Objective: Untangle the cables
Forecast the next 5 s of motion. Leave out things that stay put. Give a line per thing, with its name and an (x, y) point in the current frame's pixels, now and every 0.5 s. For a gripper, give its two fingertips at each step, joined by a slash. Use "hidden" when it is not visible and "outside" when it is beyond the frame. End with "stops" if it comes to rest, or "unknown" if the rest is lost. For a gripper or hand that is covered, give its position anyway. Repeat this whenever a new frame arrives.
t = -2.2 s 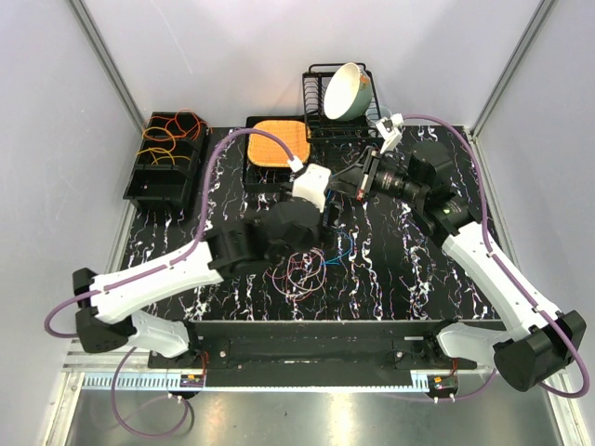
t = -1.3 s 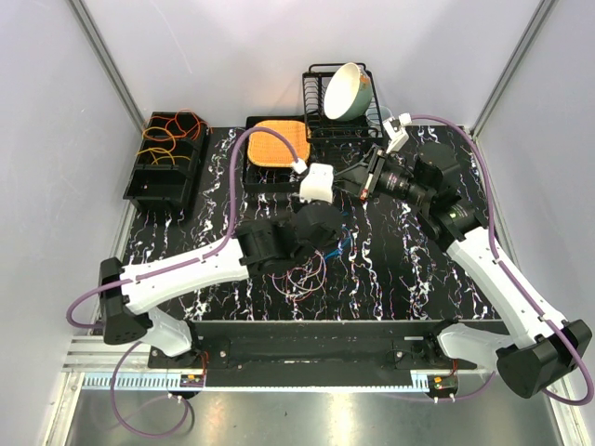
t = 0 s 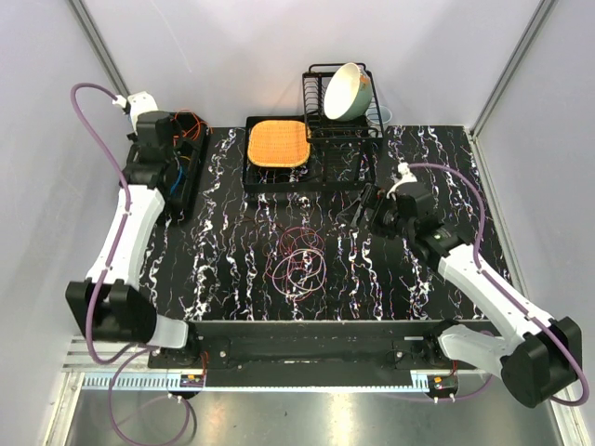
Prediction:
blue cable: (173, 177) (167, 182) (164, 187) (161, 187) (154, 185) (150, 184) (150, 184) (150, 184) hidden (150, 184) (150, 184)
pink cable: (297, 260) (297, 260) (297, 260) (297, 260) (297, 260) (297, 260) (297, 260) (291, 234) (273, 165) (283, 215) (298, 228)
white cable: (299, 270) (299, 270) (299, 270) (299, 270) (299, 270) (299, 270) (299, 270) (299, 263) (298, 241) stops
robot's left gripper: (156, 149)/(156, 149) (146, 156)/(146, 156) (153, 169)/(153, 169) (153, 185)/(168, 175) (152, 155)/(181, 138) (240, 211)/(269, 210) (292, 250)/(314, 258) (306, 245)/(306, 245) (254, 127)/(254, 127) (281, 201)/(281, 201) (302, 214)/(302, 214)
robot's right gripper: (342, 215)/(365, 223) (340, 233)/(363, 239) (334, 243)/(355, 247) (334, 238)/(354, 242) (335, 237)/(353, 241) (335, 237)/(354, 242) (335, 238)/(354, 244) (335, 238)/(353, 244) (335, 238)/(354, 244) (335, 238)/(353, 244) (331, 212)/(337, 205)

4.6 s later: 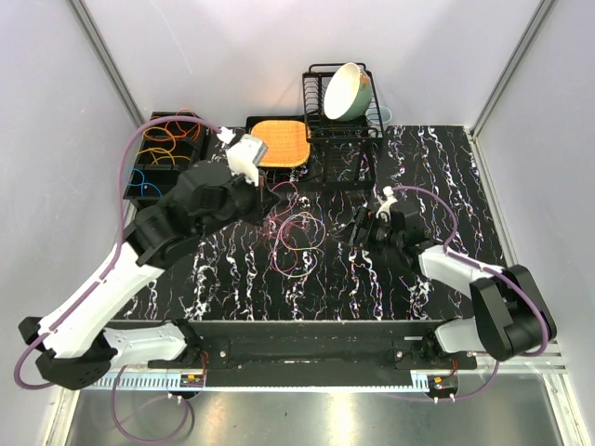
pink cable: (284, 220) (300, 229) (307, 239) (319, 217) (323, 202) (324, 202) (323, 201) (321, 201) (313, 203) (303, 203) (296, 186)
robot's left gripper: (281, 198)/(281, 198) (304, 216)/(304, 216) (316, 227)/(316, 227) (309, 211)/(334, 224) (298, 204)/(329, 220) (328, 207)/(347, 217) (320, 213)/(355, 233) (311, 198)/(342, 212) (319, 198)/(319, 198) (292, 174)/(292, 174) (275, 115)/(275, 115)
robot's right gripper: (335, 237)/(352, 243) (332, 215)/(336, 205) (333, 222)/(331, 212) (332, 191)/(332, 191) (338, 171)/(338, 171) (339, 171)/(339, 171) (340, 174)/(340, 174) (339, 175)/(339, 175) (339, 174)/(339, 174) (335, 171)/(354, 171) (332, 184)/(348, 184)

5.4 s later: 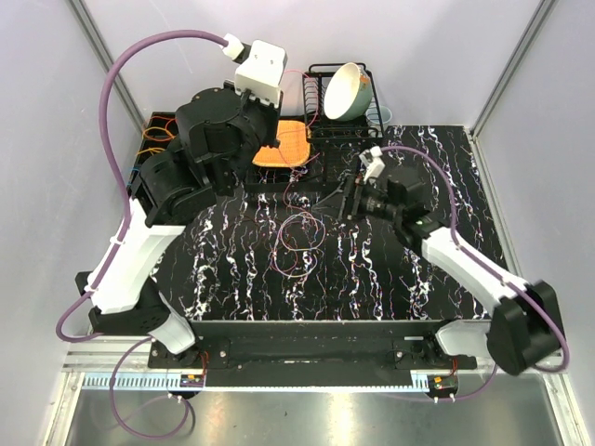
pink cable: (296, 172) (295, 173) (275, 182) (242, 207) (236, 209) (230, 208) stops
robot's left gripper: (274, 99)/(274, 99) (275, 99)/(275, 99) (230, 111)/(230, 111) (148, 128)/(148, 128) (127, 151)/(127, 151) (136, 175)/(142, 172) (140, 168)/(169, 155) (226, 192)/(253, 191) (258, 200)/(279, 203) (261, 205)/(276, 207) (265, 204)/(274, 206)
robot's right gripper: (313, 209)/(326, 209) (288, 207)/(301, 206) (302, 213)/(318, 212) (319, 241)/(335, 241) (314, 248)/(330, 247) stops

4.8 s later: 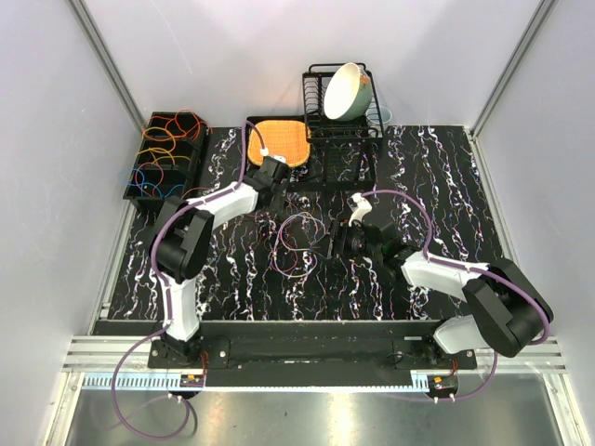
pink cable: (226, 206) (226, 206) (232, 199) (175, 189) (156, 184) (154, 182) (154, 181) (153, 180) (154, 172) (157, 175) (160, 181)
white cable: (298, 243) (298, 243) (297, 241) (291, 236) stops
robot's left gripper: (262, 206)/(275, 208) (271, 204)/(271, 204) (259, 171)/(259, 171) (152, 105)/(152, 105) (110, 114)/(110, 114) (107, 119)/(107, 119) (107, 114)/(107, 114) (118, 121)/(118, 121) (113, 92)/(113, 92) (138, 146)/(138, 146) (136, 171)/(136, 171)

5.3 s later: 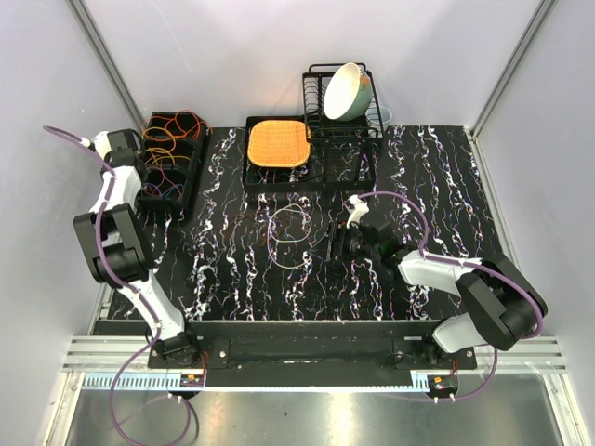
thin brown cable: (263, 222) (263, 222) (263, 222) (263, 222) (263, 222) (262, 221) (254, 197) (276, 224) (299, 253) (304, 260) (305, 262)
robot's left gripper: (134, 183)/(134, 183) (146, 192)/(154, 184) (126, 172)/(143, 153) (161, 176)/(178, 163) (213, 220)/(233, 211) (226, 232)/(228, 232) (242, 166)/(242, 166) (254, 152)/(254, 152) (273, 229)/(273, 229) (311, 255)/(311, 256) (292, 251)/(318, 258)
robot's right gripper: (311, 250)/(327, 249) (311, 250)/(327, 249) (311, 250)/(327, 249) (311, 250)/(327, 249) (311, 250)/(327, 249) (311, 250)/(327, 249) (311, 250)/(327, 249) (314, 246)/(328, 244) (326, 236)/(342, 231) (337, 241)/(356, 240) (341, 249)/(360, 249)

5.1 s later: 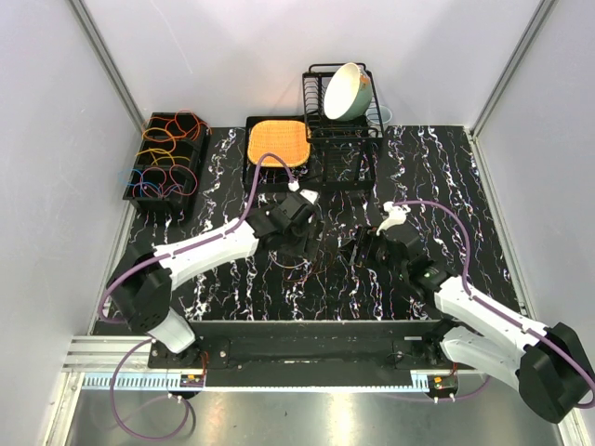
thin brown cable: (305, 263) (307, 259) (308, 262) (308, 264) (308, 264) (308, 264) (310, 221) (274, 159) (214, 123) (172, 100) (149, 91)
robot's left gripper: (289, 247)/(315, 255) (286, 215)/(319, 228) (286, 248)/(313, 256) (298, 262)/(319, 266) (301, 266)/(317, 269) (310, 266)/(312, 267) (311, 250)/(311, 250) (250, 151)/(250, 151) (212, 129)/(212, 129) (169, 99)/(169, 99) (149, 90)/(149, 90)

